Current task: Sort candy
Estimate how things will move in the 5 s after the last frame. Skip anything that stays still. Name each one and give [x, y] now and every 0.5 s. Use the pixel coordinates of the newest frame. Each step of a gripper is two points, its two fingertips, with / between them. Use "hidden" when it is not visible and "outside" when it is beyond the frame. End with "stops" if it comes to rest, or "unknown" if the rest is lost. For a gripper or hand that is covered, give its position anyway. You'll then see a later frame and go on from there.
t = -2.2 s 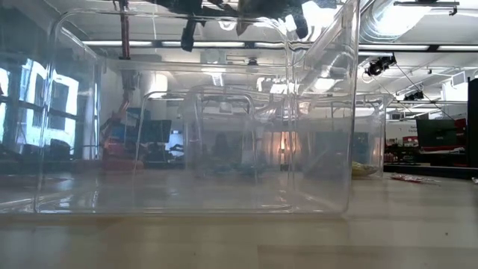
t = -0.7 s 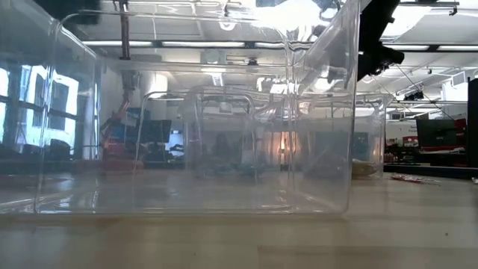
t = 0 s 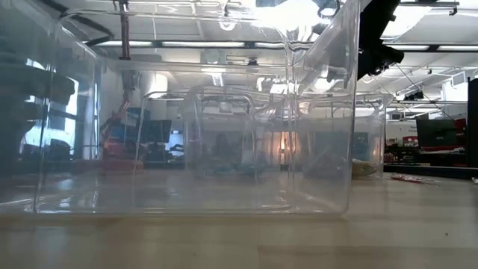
red wrapped licorice candy: hidden hidden hidden [158, 32] [190, 119] [215, 188] stops
red wrapped licorice candy: [116, 172] [116, 172] [116, 172] [116, 172] [116, 172] [116, 172] [116, 172] [114, 163] [105, 127] hidden [111, 192]
robot's left gripper: outside outside outside outside [116, 80]/[124, 75] [107, 141]/[120, 139] [100, 170]/[113, 170] [95, 168]/[96, 168] [128, 42]/[128, 42] outside [152, 11]/outside
robot's right gripper: [329, 82]/[345, 87] [332, 84]/[348, 87] [332, 84]/[348, 88] [332, 84]/[348, 88] [333, 84]/[349, 88] [331, 83]/[347, 87] [331, 83]/[347, 87] [332, 84]/[348, 87] [331, 83]/[348, 87] [331, 84]/[348, 89] [333, 72]/[348, 79]

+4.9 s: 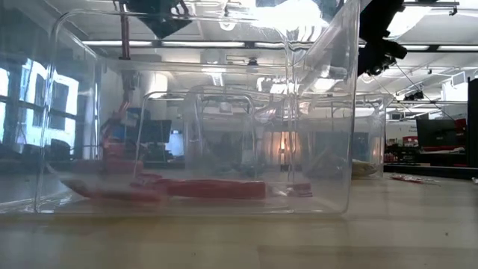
clear plastic bin with yellow candy: [339, 136] [339, 136] [339, 136] [333, 136] [305, 137] [296, 137] stops
clear plastic bin with blue candy: [236, 133] [236, 133] [236, 133] [232, 133] [212, 133] [202, 132] stops
red wrapped licorice candy: [413, 179] [413, 179] [413, 179] [413, 179] [413, 179] [413, 179] [414, 179] [415, 179] [418, 163] hidden hidden
robot's left gripper: [152, 11]/outside outside outside outside outside outside outside outside outside outside outside
robot's right gripper: [331, 77]/[347, 83] [357, 65]/[374, 78] [407, 89]/[425, 87] [395, 101]/[396, 101] [344, 121]/[344, 121] [405, 136]/[405, 136] [410, 172]/[412, 171] [405, 184]/[426, 181] [433, 185]/[435, 185] [344, 60]/[344, 60] outside

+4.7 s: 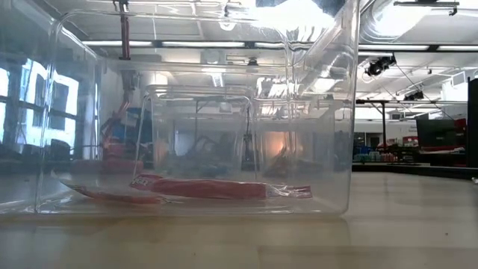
red wrapped licorice candy: [477, 181] [477, 181] [477, 181] [477, 181] [477, 181] [477, 181] hidden hidden hidden [474, 186] [471, 171]
robot's right gripper: outside [230, 3]/[230, 6] outside/[250, 11] [371, 62]/[379, 63] outside outside outside outside/[467, 188] outside outside outside

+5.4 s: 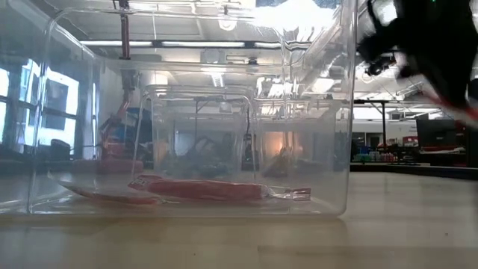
clear plastic bin for red candy: [167, 103] [167, 103] [167, 103] [167, 103] [162, 102] [157, 101] [152, 100] stops
clear plastic bin with yellow candy: [294, 137] [294, 137] [294, 137] [294, 137] [294, 137] [294, 137] [294, 137] [294, 137] [297, 137] [334, 136] [334, 136]
red wrapped licorice candy: [217, 190] [217, 190] [217, 190] [217, 190] [210, 188] [203, 186] [196, 184] stops
red wrapped licorice candy: [109, 195] [109, 195] [109, 195] [109, 195] [114, 192] [118, 188] [122, 185] stops
red wrapped licorice candy: [226, 185] [226, 185] [226, 185] [226, 185] [218, 184] [210, 183] [202, 182] stops
red wrapped licorice candy: [459, 110] hidden [224, 176] [217, 185] [209, 184] [201, 182] [193, 180] stops
robot's left gripper: outside outside outside outside outside [161, 73]/[161, 73] [169, 65]/[169, 65] [194, 30]/[194, 30] [193, 14]/[193, 14] [190, 9]/[190, 9] [128, 20]/[128, 20]
robot's right gripper: [472, 122]/[472, 122] outside outside/[249, 18] [283, 25]/[286, 32] [338, 72]/[338, 72] [350, 56]/[350, 56] [340, 52]/[340, 52] [317, 70]/[317, 70] [324, 115]/[324, 115] [380, 97]/[380, 97] [364, 56]/[364, 56]

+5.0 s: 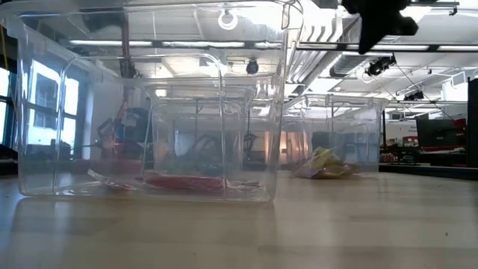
clear plastic bin with yellow candy: [334, 136] [334, 136] [334, 136] [334, 136] [334, 136] [336, 136] [342, 135] [348, 135] [352, 135] [353, 134] [347, 135]
robot's left gripper: [128, 20]/[128, 20] outside outside [111, 15]/[111, 15] [117, 33]/[117, 33] [120, 36]/[120, 36] stops
robot's right gripper: [364, 56]/[364, 56] [335, 38]/[335, 38] [313, 29]/[313, 29] [309, 8]/[309, 8] [336, 20]/[336, 20] [318, 53]/[318, 53] [351, 65]/[351, 65] [377, 74]/[377, 74] [368, 48]/[368, 48] [464, 16]/[464, 16] [393, 90]/[393, 90]

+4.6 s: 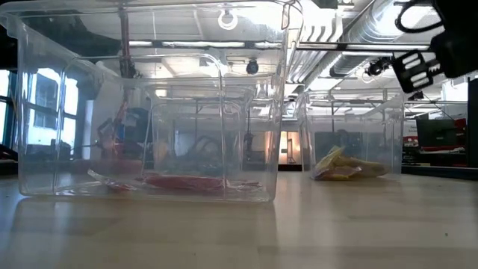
clear plastic bin with yellow candy: [353, 134] [345, 135] [341, 136] stops
robot's left gripper: [120, 36]/[120, 36] [120, 36]/[120, 36] [120, 36]/[120, 36] [120, 36]/[120, 36] [111, 24]/[111, 24] [109, 39]/[109, 39] stops
robot's right gripper: [458, 43]/[458, 43] [385, 93]/[385, 93] [369, 80]/[369, 80] [373, 96]/[373, 96] [389, 70]/[389, 70] [390, 49]/[390, 49] [390, 60]/[390, 60] stops

